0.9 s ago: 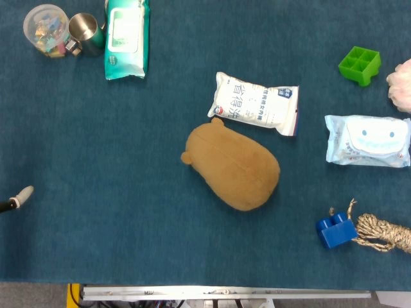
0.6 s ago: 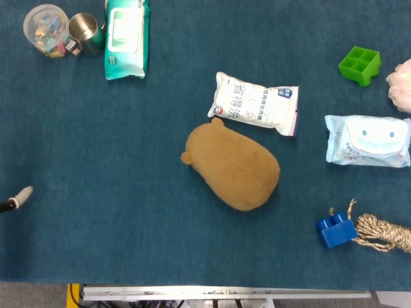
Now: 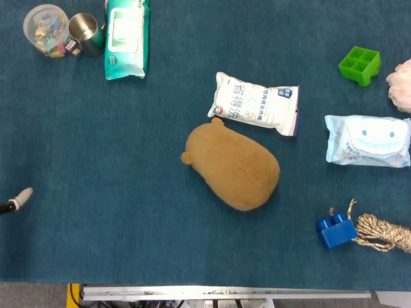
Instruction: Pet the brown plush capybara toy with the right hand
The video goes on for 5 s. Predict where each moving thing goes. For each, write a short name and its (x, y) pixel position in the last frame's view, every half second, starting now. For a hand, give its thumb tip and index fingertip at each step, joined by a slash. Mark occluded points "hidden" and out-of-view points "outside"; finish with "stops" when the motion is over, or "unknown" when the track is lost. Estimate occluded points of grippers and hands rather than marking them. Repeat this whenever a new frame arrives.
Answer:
left robot hand: (31, 189)/(0, 139) (27, 191)/(0, 141) (25, 193)/(0, 143) (24, 194)/(0, 144) (25, 194)/(0, 144) (27, 194)/(0, 144) (27, 194)/(0, 144) (25, 194)/(0, 144) stops
right robot hand: outside (363, 175)/(347, 108) (312, 187)/(281, 128) (289, 212)/(252, 151) (288, 237)/(247, 171) (292, 236)/(250, 170) (284, 212)/(249, 153) (269, 210)/(234, 155) (255, 207)/(222, 155) (245, 206)/(220, 145) (238, 214)/(214, 150)

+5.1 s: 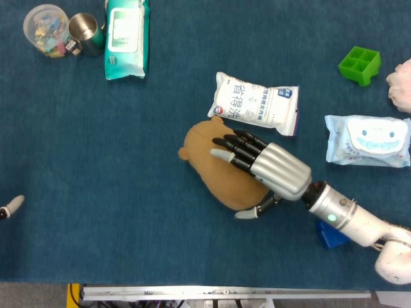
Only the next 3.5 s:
brown plush capybara: (229, 163) (227, 161) (228, 163) (229, 163) (227, 160) (226, 155) (228, 160) (229, 163)
right robot hand: (237, 216)/(212, 152) (229, 211)/(203, 153) (234, 206)/(209, 144) (232, 219)/(203, 159) (224, 211)/(195, 154) (222, 197)/(197, 137) (239, 184)/(215, 116) (312, 158)/(293, 90)

